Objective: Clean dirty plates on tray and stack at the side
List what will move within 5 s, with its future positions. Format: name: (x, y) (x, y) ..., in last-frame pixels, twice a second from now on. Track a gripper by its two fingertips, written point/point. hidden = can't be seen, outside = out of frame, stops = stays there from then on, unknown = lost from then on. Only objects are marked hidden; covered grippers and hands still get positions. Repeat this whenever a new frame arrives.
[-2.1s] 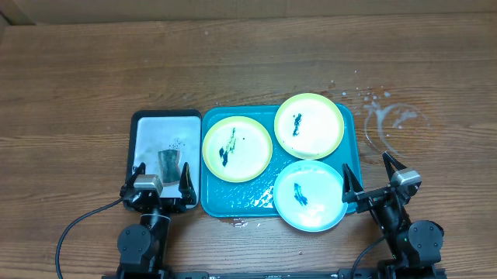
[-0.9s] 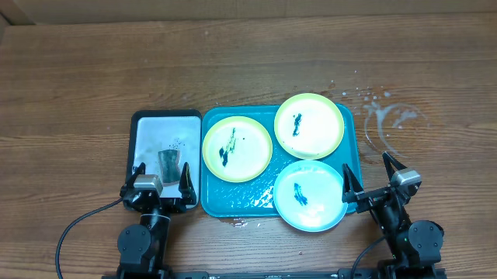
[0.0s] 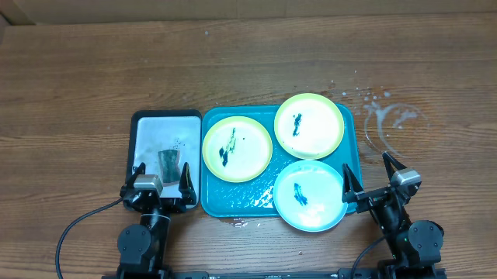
robot's left gripper: (145, 165)/(185, 164) (145, 165)/(185, 164) (145, 165)/(185, 164) (145, 165)/(185, 164) (145, 165)/(185, 164) (154, 165)/(191, 165) (172, 164)/(207, 163) (159, 142)/(198, 139) stops
robot's right gripper: (344, 164)/(383, 153) (343, 165)/(381, 154) (349, 157)/(387, 149) (324, 134)/(357, 138) (312, 140)/(343, 151) (318, 136)/(351, 144) (312, 132)/(344, 139) (265, 157)/(285, 155) (264, 150)/(283, 152) (262, 148)/(278, 154) (269, 157)/(275, 160)

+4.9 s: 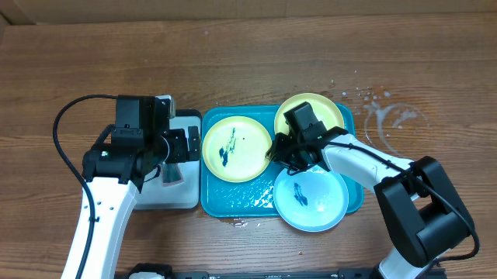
yellow plate: (237, 149) (238, 142) (239, 145) (240, 148) (241, 151) (243, 153) stops
robot's left gripper: (160, 144)/(199, 140) (160, 144)/(199, 140) (161, 148)/(197, 143) (170, 157)/(194, 153) (178, 154)/(178, 153) (160, 154)/(174, 152) (164, 160)/(171, 158) (169, 165)/(176, 163) (164, 167)/(172, 165) (169, 165)/(171, 164) (172, 155)/(172, 155)
robot's right gripper: (268, 156)/(276, 160) (270, 156)/(270, 156) (272, 161)/(272, 161) (272, 160)/(272, 160) (275, 150)/(275, 150) (280, 158)/(280, 158) stops

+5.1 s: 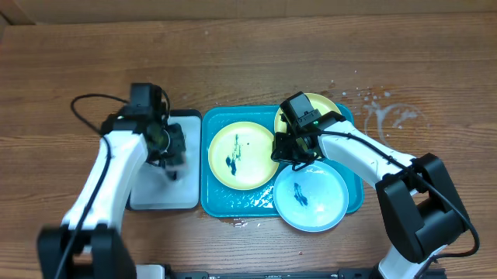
yellow plate: (243, 155) (245, 156) (241, 159) (239, 161) (238, 162) (237, 162) (240, 157) (244, 151) (242, 152) (239, 157) (236, 166)
green and pink sponge: (175, 157) (201, 148) (220, 149) (232, 158) (245, 167) (235, 170) (223, 159) (241, 151) (259, 154) (245, 155) (221, 159)
robot's left gripper: (173, 147)/(173, 147) (193, 144)/(193, 144) (218, 145)/(218, 145) (228, 156)/(228, 156) (262, 169)/(262, 169) (231, 171)/(232, 171) (215, 162)/(215, 162) (240, 147)/(241, 147) (268, 154)/(268, 154) (242, 136)/(242, 136) (220, 156)/(220, 156)

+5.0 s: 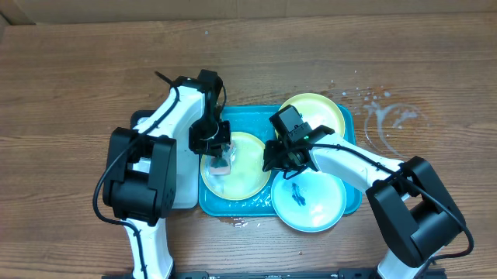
yellow plate: (236, 166) (236, 165) (236, 163) (239, 161) (242, 157) (239, 145) (241, 138) (249, 139) (257, 141) (258, 136) (253, 127)
green and pink sponge: (221, 159) (248, 171) (215, 148) (183, 148) (157, 150) stops
robot's left gripper: (220, 156)/(220, 156) (251, 168)/(251, 168) (217, 143)/(217, 143) (176, 143)/(177, 142) (151, 143)/(151, 143) stops
robot's right gripper: (270, 163)/(271, 163) (271, 164)/(271, 164) (271, 164)/(271, 164) (282, 164)/(282, 164) (280, 165)/(280, 165) (260, 152)/(260, 152) (286, 130)/(286, 130) (300, 110)/(300, 110) (289, 119)/(290, 119) (281, 117)/(282, 117) (265, 117)/(266, 117)

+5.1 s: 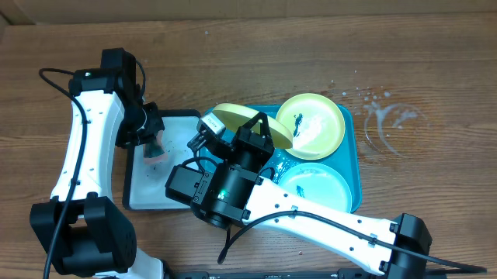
yellow plate: (252, 126) (251, 139) (254, 127) (331, 117) (407, 112) (403, 118) (399, 124) (396, 128) stops
yellow plate: (309, 126) (309, 126) (309, 126) (309, 126) (309, 126) (309, 126) (309, 126) (306, 127) (292, 133) (282, 139) (280, 143)
green and pink sponge: (155, 147) (155, 147) (156, 147) (156, 147) (156, 147) (156, 147) (156, 147) (156, 147) (154, 146) (155, 151) (160, 165)
robot's left gripper: (152, 140)/(152, 140) (152, 140)/(152, 140) (153, 140)/(154, 140) (153, 140)/(154, 140) (153, 139)/(154, 139) (154, 139)/(154, 139) (154, 139)/(154, 139) (154, 139)/(154, 139) (154, 140)/(154, 140) (154, 150)/(154, 150) (163, 169)/(163, 169)
robot's right gripper: (266, 116)/(266, 116) (265, 121)/(265, 121) (277, 127)/(277, 127) (390, 95)/(390, 95) (428, 140)/(429, 141) (416, 144)/(423, 152) (357, 109)/(372, 114) (336, 125)/(349, 128) (330, 135)/(331, 135) (309, 146)/(309, 146) (311, 148)/(311, 148)

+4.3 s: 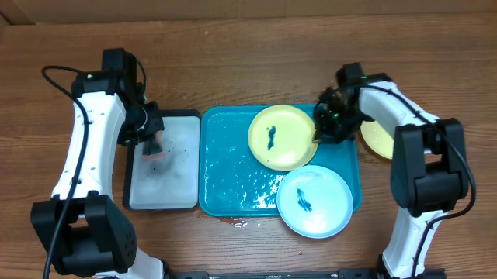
yellow plate: (283, 137) (281, 141) (278, 145) (278, 144) (256, 158) (252, 160) (253, 161) (254, 161) (252, 162) (252, 163) (256, 163)
green and pink sponge: (153, 145) (158, 159) (162, 174) (182, 153) (215, 151) (236, 156) (254, 154) (263, 154) (243, 158) (241, 162) (262, 168)
robot's left gripper: (151, 138)/(151, 138) (161, 167)/(161, 167) (163, 168)/(163, 168) (182, 150)/(182, 150) (214, 148)/(214, 148) (235, 153)/(235, 153) (260, 163)/(260, 163) (266, 150)/(267, 150) (235, 154)/(235, 154) (237, 170)/(237, 170) (263, 172)/(263, 172)
robot's right gripper: (315, 142)/(315, 142) (310, 148)/(311, 148) (311, 148)/(311, 148) (310, 147)/(310, 147) (289, 155)/(289, 155) (286, 156)/(286, 156) (287, 156)/(287, 156) (289, 160)/(289, 160) stops

